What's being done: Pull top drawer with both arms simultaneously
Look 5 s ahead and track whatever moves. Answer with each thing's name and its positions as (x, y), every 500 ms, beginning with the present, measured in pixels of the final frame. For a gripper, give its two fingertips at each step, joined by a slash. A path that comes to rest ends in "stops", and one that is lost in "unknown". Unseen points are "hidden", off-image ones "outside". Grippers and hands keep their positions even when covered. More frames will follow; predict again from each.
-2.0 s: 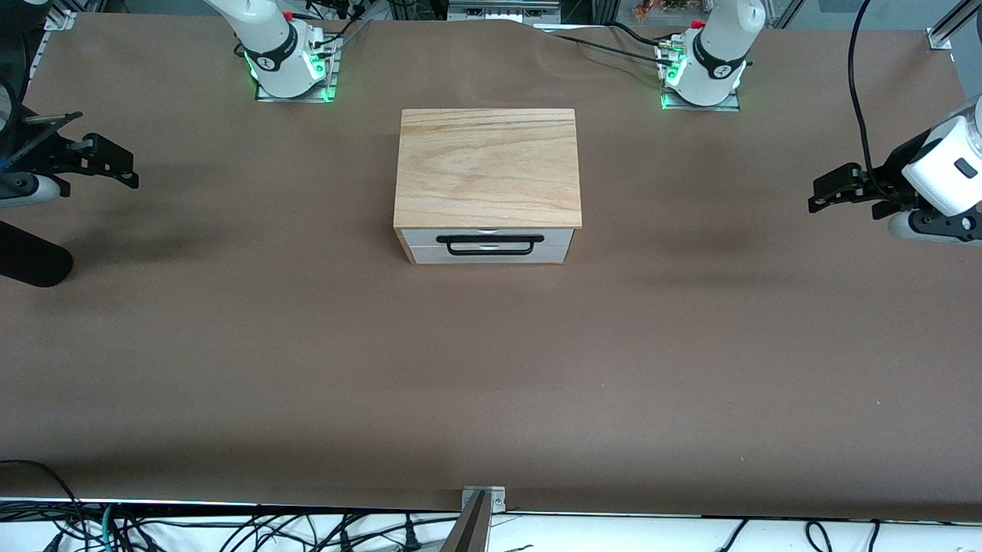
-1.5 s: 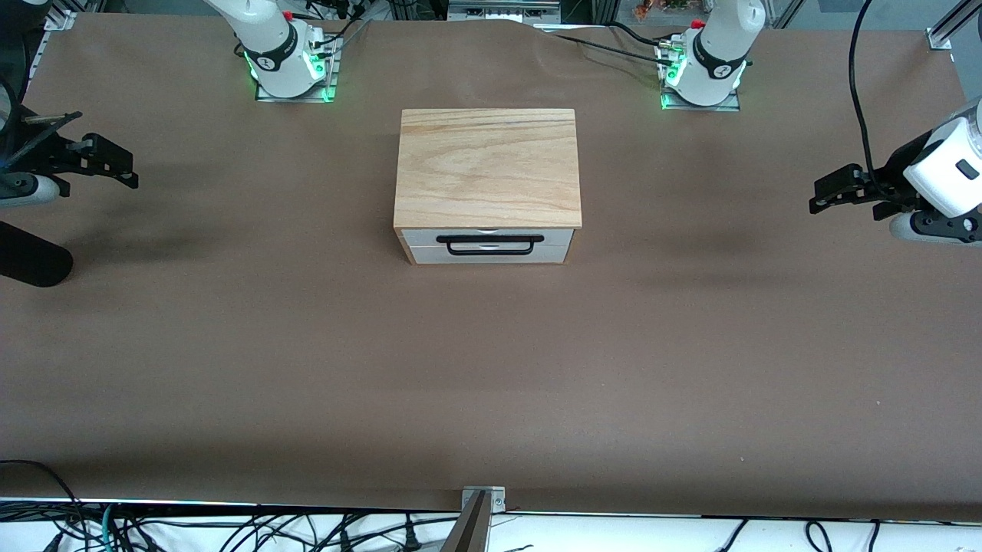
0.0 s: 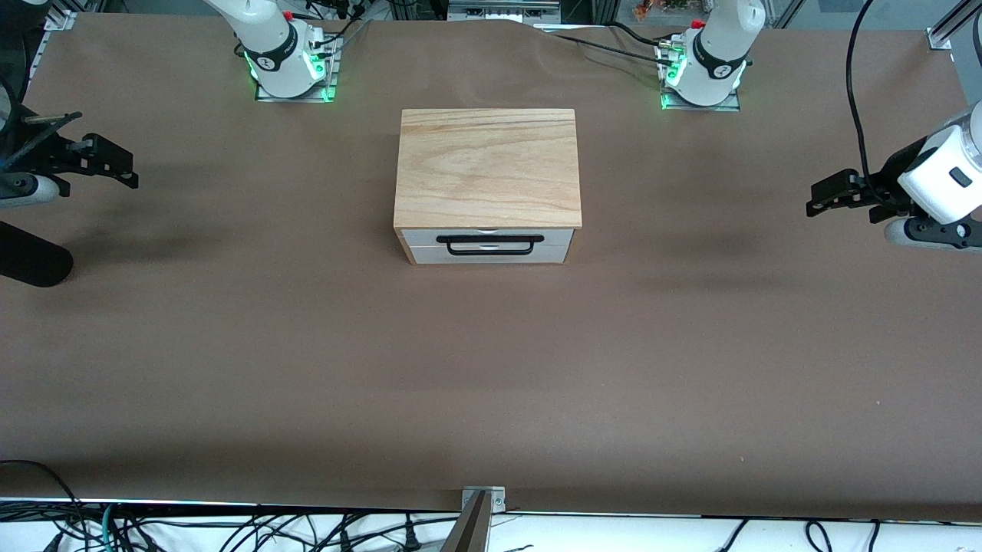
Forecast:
robot's left gripper: (810, 210)/(868, 216) (809, 211)/(867, 217) (796, 228)/(852, 234) (693, 249)/(729, 256) (593, 275)/(616, 282) (535, 274)/(552, 288) (531, 267)/(542, 284) (529, 249)/(534, 262) (527, 245)/(529, 257) stops
robot's right gripper: (71, 190)/(133, 183) (71, 190)/(133, 183) (88, 190)/(150, 181) (204, 201)/(248, 184) (326, 210)/(352, 195) (406, 240)/(417, 221) (446, 250)/(453, 227) (449, 253)/(454, 233) (454, 253)/(457, 240) stops

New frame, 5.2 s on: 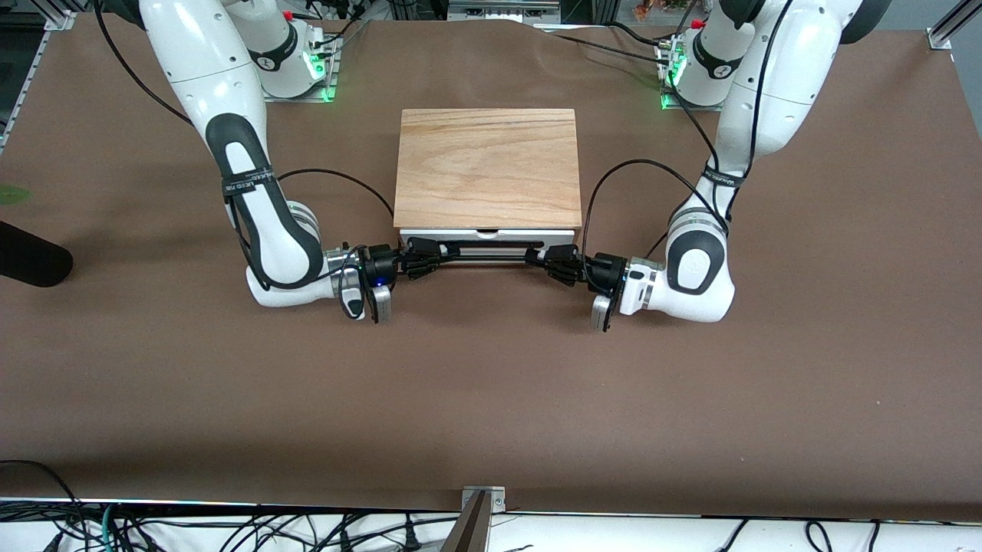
white-fronted wooden top drawer with black handle: (488, 199) (486, 227) (485, 253) stops
robot's left gripper: (526, 254)/(526, 258) (527, 288)/(528, 291) (522, 317)/(524, 320) (520, 324)/(522, 327) (520, 324)/(522, 327) (521, 320)/(527, 331) (522, 320)/(528, 331) (541, 361)/(550, 369) (571, 353)/(592, 359) (637, 335)/(666, 345) (738, 321)/(788, 337)
robot's right gripper: (457, 253)/(458, 249) (457, 287)/(458, 284) (452, 313)/(452, 310) (450, 317)/(450, 315) (447, 325)/(447, 320) (433, 325)/(437, 312) (394, 314)/(411, 296) (334, 299)/(367, 276) (241, 288)/(284, 265) (103, 290)/(164, 273) (79, 241)/(142, 228)

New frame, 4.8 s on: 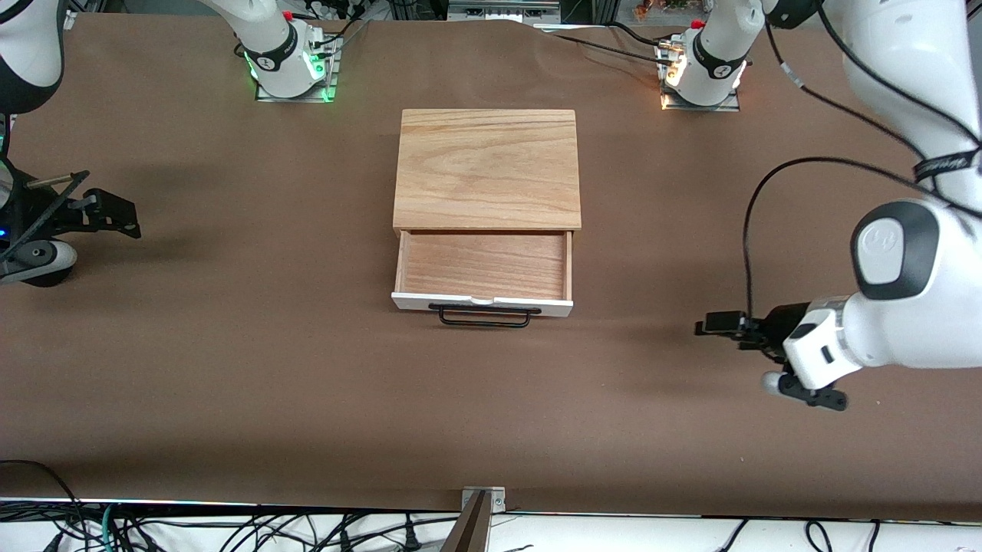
robot's left gripper: (700, 328)/(740, 342) (806, 307)/(865, 321) (865, 245)/(930, 251) (836, 201)/(897, 204) (825, 196)/(885, 199) stops
robot's right gripper: (69, 248)/(135, 231) (95, 215)/(155, 207) (87, 206)/(148, 199) (79, 201)/(140, 196) stops

